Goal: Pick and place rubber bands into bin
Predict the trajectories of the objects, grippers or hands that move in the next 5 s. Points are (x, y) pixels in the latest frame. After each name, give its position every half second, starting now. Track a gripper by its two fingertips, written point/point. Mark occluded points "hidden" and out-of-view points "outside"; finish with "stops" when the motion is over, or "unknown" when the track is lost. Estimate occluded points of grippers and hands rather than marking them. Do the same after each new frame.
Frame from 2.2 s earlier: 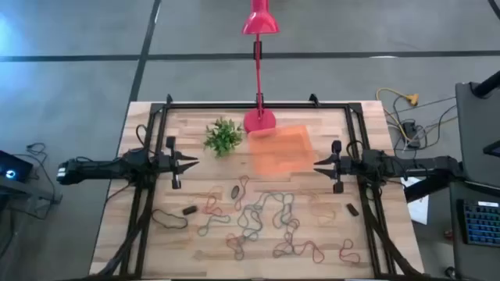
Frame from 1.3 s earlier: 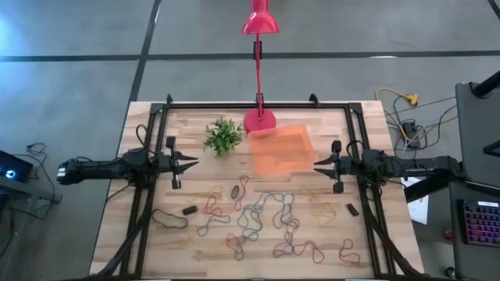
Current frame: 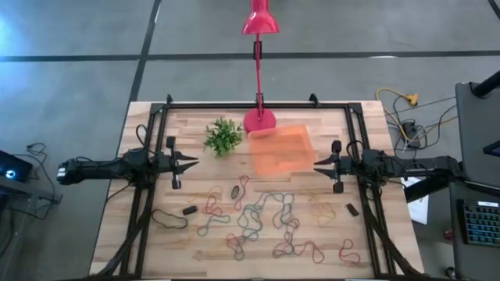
robot's left gripper: (200, 161)/(200, 163) (200, 161)/(200, 163) (198, 156)/(198, 158) (197, 155)/(197, 156) (203, 160)/(203, 162) (206, 172)/(206, 174) (223, 186)/(223, 188) (235, 193)/(236, 194) (233, 190)/(234, 191) (235, 199)/(235, 200) (235, 202)/(235, 204)
robot's right gripper: (312, 169)/(312, 165) (312, 169)/(312, 165) (316, 162)/(316, 159) (316, 162)/(316, 159) (310, 162)/(310, 159) (309, 180)/(308, 178) (306, 181)/(305, 178) stops

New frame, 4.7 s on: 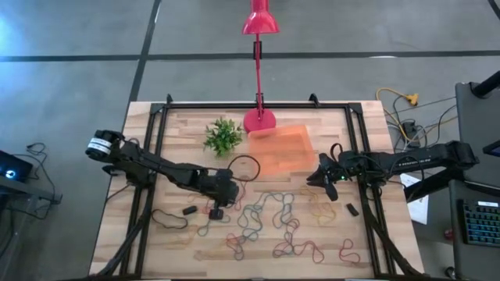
black rubber band bundle: (235, 192) hidden hidden hidden (243, 188) (260, 160) (269, 157) (284, 155) (287, 152) stops
robot's left gripper: (235, 201)/(235, 202) (237, 202)/(236, 203) (235, 196)/(234, 198) (234, 197)/(233, 198) (241, 197)/(241, 197) (267, 164)/(267, 164) (270, 159)/(270, 161) (274, 152)/(275, 161) (263, 171)/(263, 180) (259, 178)/(259, 187) (254, 180)/(254, 188)
robot's right gripper: (306, 184)/(306, 181) (306, 184)/(306, 181) (306, 184)/(306, 181) (306, 184)/(306, 181) (306, 184)/(306, 181) (307, 184)/(306, 182) (306, 182)/(306, 179) (307, 186)/(306, 183) (316, 197)/(315, 194) (331, 199)/(331, 196) (342, 211)/(343, 208)

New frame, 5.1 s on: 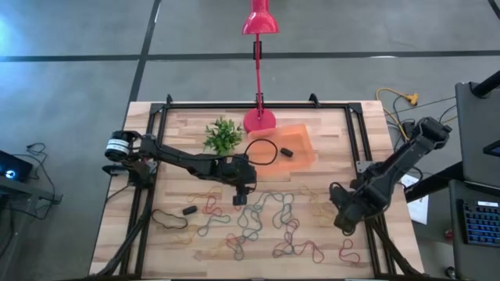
black rubber band bundle: hidden hidden hidden hidden hidden (323, 196) (307, 160) (300, 146) (296, 146) (296, 139) (297, 138)
robot's left gripper: (254, 180)/(254, 188) (254, 180)/(254, 188) (254, 179)/(254, 188) (255, 179)/(255, 188) (255, 179)/(255, 188) (255, 179)/(255, 187) (256, 178)/(256, 186) (254, 181)/(254, 189) (242, 192)/(240, 201) (241, 187)/(244, 194) (243, 190)/(247, 197)
robot's right gripper: (344, 211)/(346, 208) (348, 208)/(354, 201) (348, 211)/(354, 204) (349, 212)/(354, 207) (343, 212)/(343, 212) (323, 193)/(323, 193) (308, 154)/(308, 154) (298, 140)/(298, 140) (297, 137)/(300, 134) (292, 144)/(296, 137) (293, 156)/(296, 148)

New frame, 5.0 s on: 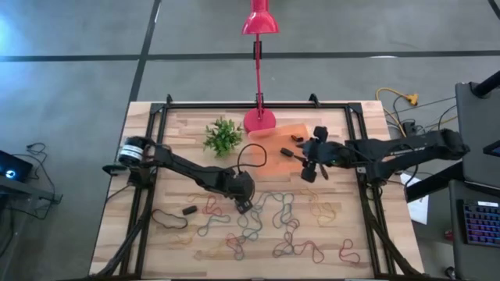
red rubber band: hidden hidden hidden hidden hidden (265, 164) (270, 150) (265, 152) stops
robot's left gripper: (243, 190)/(247, 197) (239, 190)/(242, 195) (239, 192)/(239, 192) (241, 190)/(241, 190) (253, 187)/(253, 187) (271, 154)/(271, 154) (268, 137)/(268, 137) (265, 139)/(266, 144) (266, 141)/(268, 148) (268, 144)/(269, 152) (269, 151)/(270, 160)
robot's right gripper: (293, 156)/(296, 148) (295, 158)/(297, 150) (295, 158)/(297, 151) (296, 158)/(297, 152) (296, 158)/(297, 152) (296, 173)/(297, 167) (306, 197)/(306, 193) (317, 210)/(318, 202) (328, 217)/(328, 209) (333, 215)/(334, 207) (333, 215)/(335, 210)

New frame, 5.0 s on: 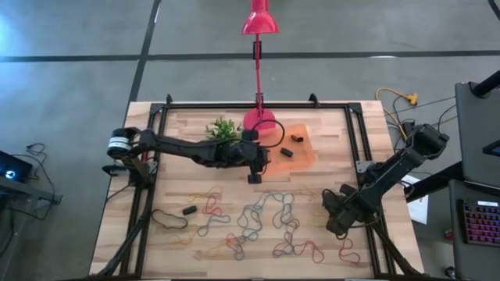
yellow rubber band: (326, 214) (325, 212) (318, 200) (306, 181) (299, 168) (292, 155) (287, 147) (285, 148) stops
black rubber band bundle: (190, 210) (190, 210) (190, 210) (190, 210) hidden hidden hidden hidden hidden hidden (245, 193)
robot's left gripper: (269, 151)/(270, 160) (265, 159)/(265, 168) (259, 173)/(259, 182) (242, 198)/(241, 206) (211, 199)/(212, 207) (202, 204)/(203, 212) (188, 199)/(190, 206) (188, 203)/(190, 210) (189, 206)/(191, 211) (197, 210)/(197, 210) (247, 187)/(247, 187)
robot's right gripper: (333, 215)/(335, 210) (329, 212)/(329, 212) (311, 195)/(311, 195) (300, 155)/(300, 155) (294, 131)/(294, 131) (289, 142)/(289, 141) (284, 147)/(287, 139) (281, 159)/(282, 150) (280, 164)/(281, 155) (281, 176)/(280, 168) (293, 206)/(290, 198)

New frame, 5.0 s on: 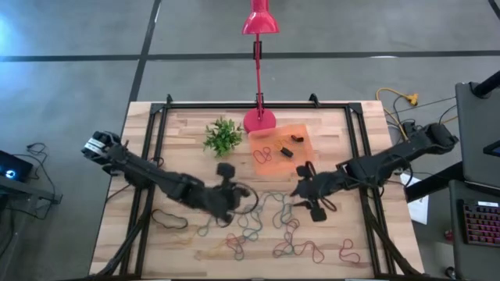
black rubber band bundle: (245, 193) (262, 161) (278, 149) (277, 148) stops
robot's left gripper: (247, 187)/(247, 187) (260, 158)/(260, 158) (278, 146)/(278, 146) (277, 143)/(277, 144) (275, 142)/(276, 150) (255, 168)/(255, 177) (248, 182)/(248, 191) (247, 184)/(247, 192) stops
robot's right gripper: (293, 206)/(290, 198) (302, 219)/(300, 212) (307, 226)/(306, 220) (308, 227)/(307, 221) (307, 221)/(307, 216) (304, 213)/(305, 208) (295, 207)/(294, 203) (290, 207)/(290, 203) (289, 206)/(289, 206) (287, 205)/(287, 204) (288, 185)/(288, 185)

